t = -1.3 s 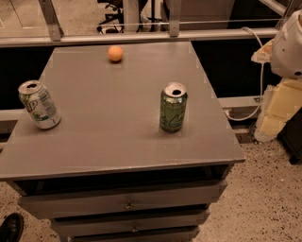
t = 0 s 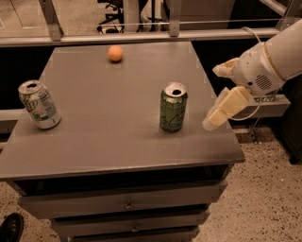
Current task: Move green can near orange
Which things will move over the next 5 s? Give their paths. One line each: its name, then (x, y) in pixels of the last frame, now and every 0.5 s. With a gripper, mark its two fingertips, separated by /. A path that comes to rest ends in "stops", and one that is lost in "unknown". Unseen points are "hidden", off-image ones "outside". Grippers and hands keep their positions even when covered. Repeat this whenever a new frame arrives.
green soda can: (173, 107) (173, 107) (173, 107) (173, 106) (176, 102) (181, 87) (175, 78) (161, 66) (147, 41) (143, 38) (139, 39)
robot gripper: (206, 126)/(214, 70) (189, 121)/(199, 75) (173, 117)/(183, 80) (163, 110)/(173, 86) (165, 104)/(175, 85) (171, 91)/(181, 70) (165, 82)/(175, 62) (151, 69)/(161, 51) (137, 44)/(147, 27) (133, 42)/(143, 26) (129, 42)/(139, 27)

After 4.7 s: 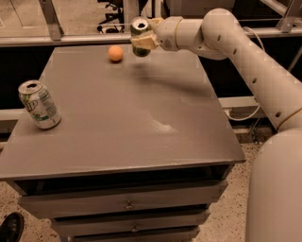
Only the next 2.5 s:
green soda can: (141, 37) (138, 40) (136, 43) (134, 45) (133, 47) (132, 48)
robot gripper: (131, 41)/(141, 25) (129, 42)/(138, 28) (126, 43)/(135, 31) (124, 46)/(134, 32) (124, 50)/(137, 29) (123, 54)/(139, 27)

